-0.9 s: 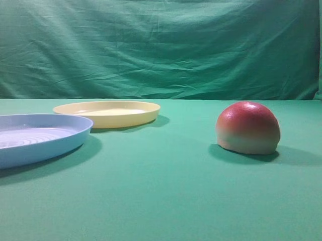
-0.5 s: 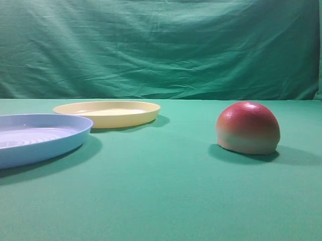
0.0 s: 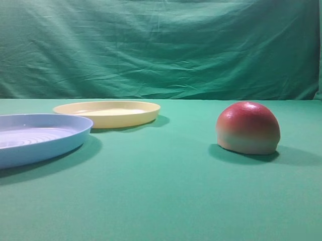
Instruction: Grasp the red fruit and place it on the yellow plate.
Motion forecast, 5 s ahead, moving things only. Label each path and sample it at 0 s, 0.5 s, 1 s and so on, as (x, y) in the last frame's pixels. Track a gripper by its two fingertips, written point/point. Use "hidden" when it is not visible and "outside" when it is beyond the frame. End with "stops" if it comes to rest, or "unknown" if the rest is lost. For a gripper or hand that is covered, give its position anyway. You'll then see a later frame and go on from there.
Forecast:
red fruit: (248, 128) (248, 128) (248, 128) (248, 128) (248, 128) (248, 128) (248, 128) (241, 119) (226, 97) (210, 76) (186, 69)
black robot gripper: outside outside outside outside outside outside outside (248, 60)/(268, 48) (226, 66)/(248, 56) (204, 73)/(227, 63) (176, 75)/(202, 68)

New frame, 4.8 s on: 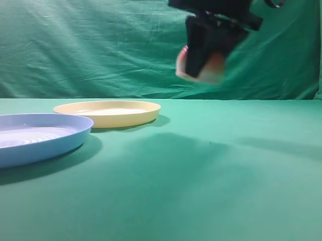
red fruit: (201, 63) (163, 79) (125, 94) (104, 102) stops
black robot gripper: (191, 76)/(215, 68) (153, 73)/(183, 68) (115, 70)/(150, 68) (94, 68)/(132, 68) outside outside outside outside outside outside outside

